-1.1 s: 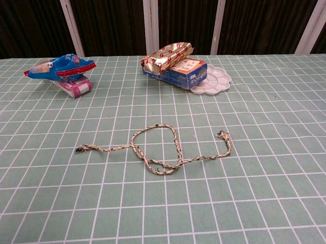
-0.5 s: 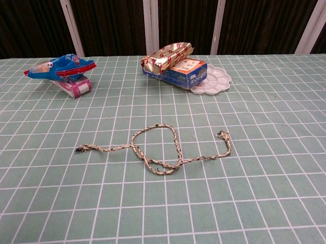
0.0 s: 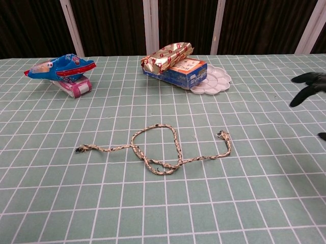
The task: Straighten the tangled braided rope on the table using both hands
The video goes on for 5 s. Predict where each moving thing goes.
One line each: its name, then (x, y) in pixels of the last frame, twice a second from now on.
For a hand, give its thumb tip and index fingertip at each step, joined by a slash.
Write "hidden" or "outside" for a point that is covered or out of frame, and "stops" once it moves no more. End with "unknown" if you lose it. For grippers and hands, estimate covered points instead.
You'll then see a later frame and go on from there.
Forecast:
beige braided rope: (159, 151) (159, 151) (159, 151) (159, 151) (160, 151) (162, 152) (164, 151) (167, 149) (170, 148) stops
left robot hand: outside outside outside outside outside outside outside (60, 143)/(70, 126) (95, 148)/(99, 140) (95, 149)/(97, 142) (97, 151)/(98, 146)
right robot hand: (318, 135)/(291, 106) (251, 153)/(239, 141) (231, 154)/(225, 147) (226, 156)/(222, 151) (227, 160)/(224, 154) (226, 162)/(226, 157) (233, 156)/(233, 153) (242, 151)/(242, 147) (249, 145)/(250, 142) (252, 143)/(253, 140) (253, 143)/(254, 139)

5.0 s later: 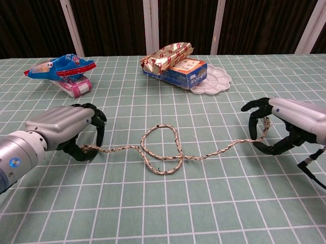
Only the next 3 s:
beige braided rope: (172, 147) (174, 146) (175, 136) (165, 125) (163, 125) (164, 139) (165, 143)
left robot hand: (97, 151)/(98, 146) (92, 147)/(92, 143) (70, 129)/(70, 125) outside outside (0, 141)/(0, 131) (0, 145)/(1, 128)
right robot hand: (253, 143)/(254, 139) (262, 139)/(262, 136) (285, 125)/(285, 121) outside outside outside outside

